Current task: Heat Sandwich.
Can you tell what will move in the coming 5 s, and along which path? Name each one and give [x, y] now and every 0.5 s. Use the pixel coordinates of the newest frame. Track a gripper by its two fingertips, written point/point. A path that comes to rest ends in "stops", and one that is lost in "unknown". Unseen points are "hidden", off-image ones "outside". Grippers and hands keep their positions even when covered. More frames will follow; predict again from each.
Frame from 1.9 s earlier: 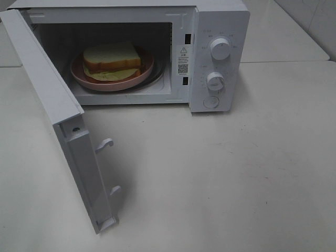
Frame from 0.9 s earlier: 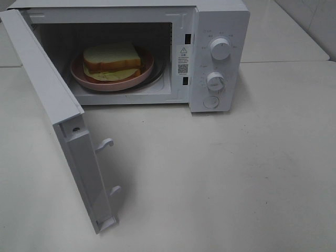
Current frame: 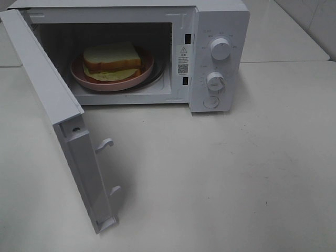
white microwave door: [56, 113] [56, 113] [56, 113] [56, 113] [56, 113] [84, 103] [108, 77] [108, 65] stops
left gripper: outside outside outside outside [5, 80]/[8, 82] [37, 75]/[41, 78] [74, 60]/[78, 62] [113, 60]/[118, 62] [132, 61]/[136, 63] [109, 62]/[113, 64] outside

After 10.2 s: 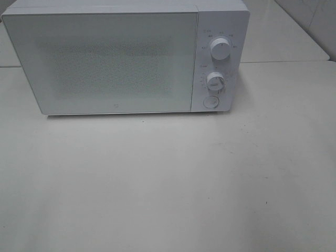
right gripper: outside [332, 45]/[335, 42] [302, 68]/[306, 66] [267, 83]/[272, 82] [231, 88]/[236, 87] [211, 86]/[231, 85] [195, 82]/[233, 81] [201, 82]/[229, 81] [207, 82]/[224, 81] [208, 79]/[223, 84] [209, 76]/[223, 87]

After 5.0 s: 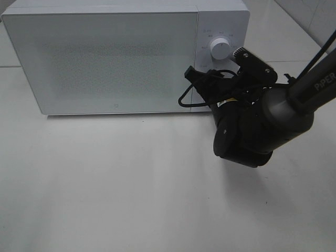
right gripper: [209, 76]/[223, 87] [213, 74]/[218, 88] [217, 73]/[214, 90] [217, 73]/[214, 90] [216, 72]/[214, 92] [212, 69]/[214, 98] [213, 78]/[220, 101] [214, 87]/[226, 105] [221, 98]/[239, 109] [260, 119]/[285, 121] outside

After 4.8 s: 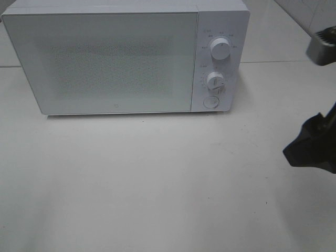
right gripper: [307, 126]/[332, 129] outside outside outside outside outside outside outside [308, 62]/[312, 60] [281, 85]/[286, 84] [245, 104]/[250, 103]

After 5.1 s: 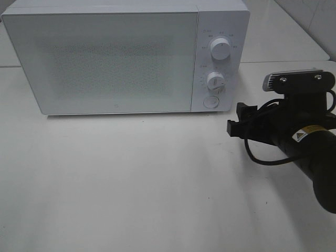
white microwave door: [109, 62] [109, 62] [109, 62] [109, 62] [109, 62] [109, 62] [109, 62] [109, 62] [109, 62] [97, 78] [85, 94]
right gripper: [238, 108]/[243, 107] [217, 113]/[221, 112] [217, 108]/[222, 109] [222, 110]/[224, 111] [226, 111]/[227, 114] [230, 113]/[230, 117] [224, 109]/[224, 113] [218, 104]/[218, 108] [212, 100]/[212, 104] stops

